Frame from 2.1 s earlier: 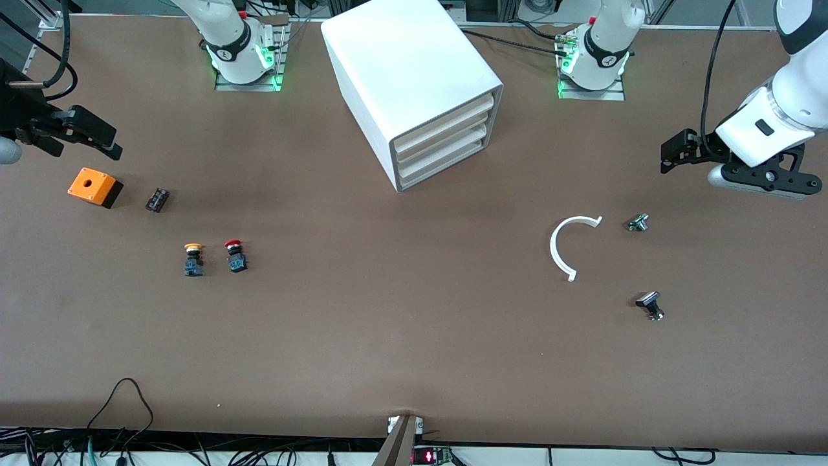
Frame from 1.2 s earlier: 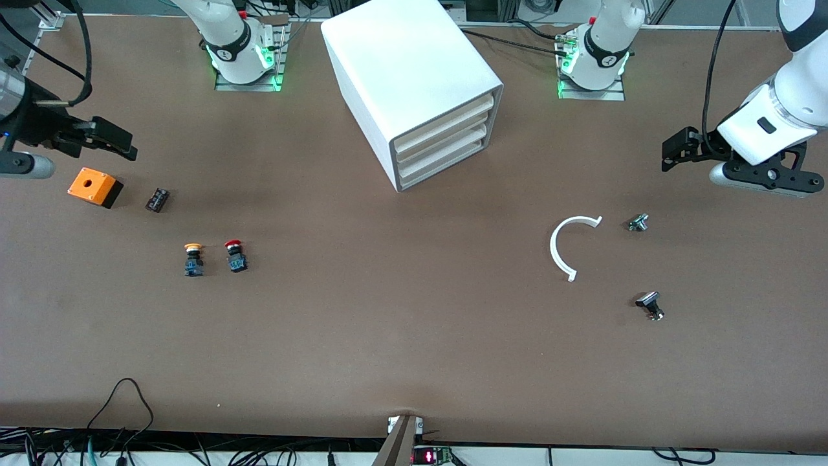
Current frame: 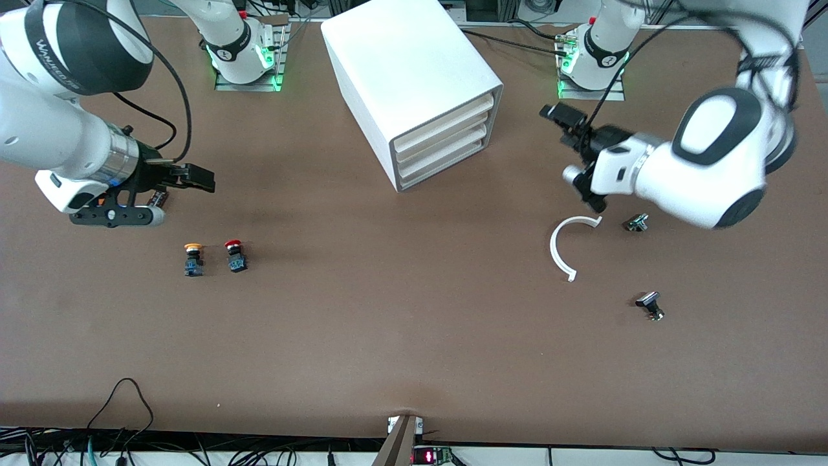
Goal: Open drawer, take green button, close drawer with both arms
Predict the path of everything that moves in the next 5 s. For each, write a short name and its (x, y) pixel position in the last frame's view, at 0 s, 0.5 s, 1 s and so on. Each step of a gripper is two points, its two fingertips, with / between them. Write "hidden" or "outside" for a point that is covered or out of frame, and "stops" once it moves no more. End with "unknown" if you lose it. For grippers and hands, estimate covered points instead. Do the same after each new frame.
white bottom drawer: (419, 120) (419, 120) (419, 120) (419, 120) (419, 120) (419, 120) (420, 122) (433, 139) (445, 160) (448, 165) (451, 170)
green push button: hidden hidden hidden hidden hidden hidden hidden (428, 157) (441, 176) hidden hidden
robot's left gripper: (543, 111)/(561, 136) (519, 162)/(522, 186) (501, 173)/(497, 194) (479, 155)/(476, 170) (464, 147)/(462, 162) (455, 142)/(454, 149) (457, 145)/(456, 149) (464, 161)/(464, 164) (480, 184)/(480, 188) (486, 195)/(487, 201) (498, 179)/(498, 200)
robot's right gripper: (166, 187)/(210, 188) (195, 191)/(239, 190) (220, 192)/(264, 193) (241, 189)/(285, 191) (257, 187)/(300, 190) (264, 185)/(307, 190) (275, 186)/(318, 192) (302, 185)/(345, 194) (341, 202)/(381, 212) (383, 209)/(423, 218) (414, 206)/(452, 211)

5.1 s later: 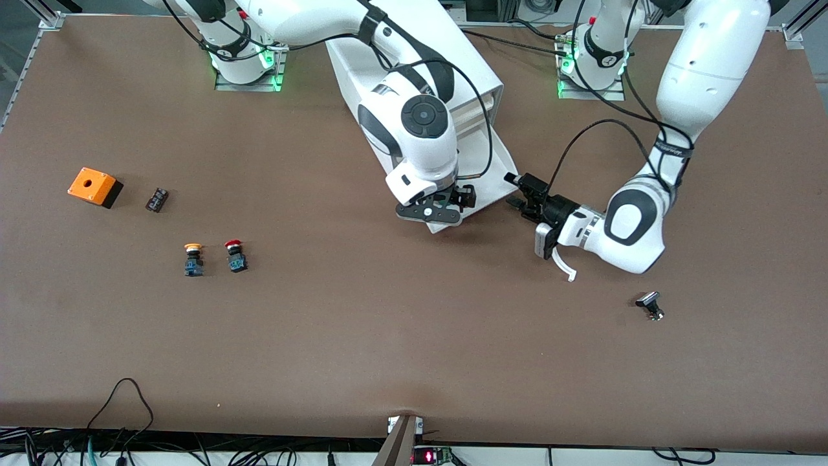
white bottom drawer: (452, 171) (452, 171) (452, 171) (452, 171) (452, 171) (452, 171) (452, 171) (452, 171) (452, 171) (449, 166) (442, 155)
green push button: hidden hidden (446, 190) (446, 190) (449, 192) (418, 218) (378, 241) (340, 251) (302, 261) (279, 267) (279, 267)
robot's left gripper: (505, 176)/(507, 197) (522, 167)/(537, 184) (545, 182)/(575, 194) (577, 195)/(617, 209) (576, 222)/(615, 234) (573, 230)/(613, 237) (548, 249)/(587, 246) (494, 234)/(528, 223) (474, 226)/(505, 212) (475, 221)/(506, 207) (468, 210)/(498, 195)
robot's right gripper: (421, 204)/(459, 209) (432, 195)/(467, 200) (438, 182)/(472, 188) (437, 179)/(469, 185) (445, 183)/(460, 185) (433, 193)/(449, 197) (352, 233)/(370, 233) (277, 254)/(295, 251) (267, 265)/(282, 261) (272, 260)/(286, 256) (257, 263)/(287, 257)

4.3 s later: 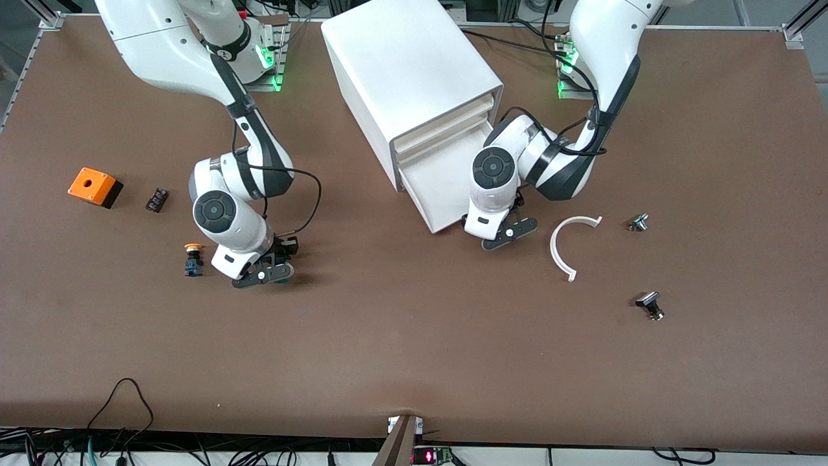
white bottom drawer: (452, 171) (445, 159) (438, 148) (431, 136) (425, 128) (419, 120) stops
robot's left gripper: (476, 225)/(507, 210) (471, 213)/(501, 199) (461, 201)/(490, 186) (450, 180)/(480, 165) (441, 167)/(469, 151) (437, 163)/(465, 146) (448, 166)/(478, 150) (494, 184)/(532, 172) (556, 175)/(600, 173) (631, 166)/(680, 177) (669, 192)/(721, 198)
robot's right gripper: (271, 260)/(285, 257) (265, 261)/(286, 256) (231, 256)/(268, 249) (169, 224)/(212, 219) (126, 179)/(176, 177) (87, 153)/(140, 157) (86, 138)/(137, 143) (92, 138)/(143, 140) (79, 140)/(132, 140) (73, 140)/(127, 141) (69, 140)/(124, 140)

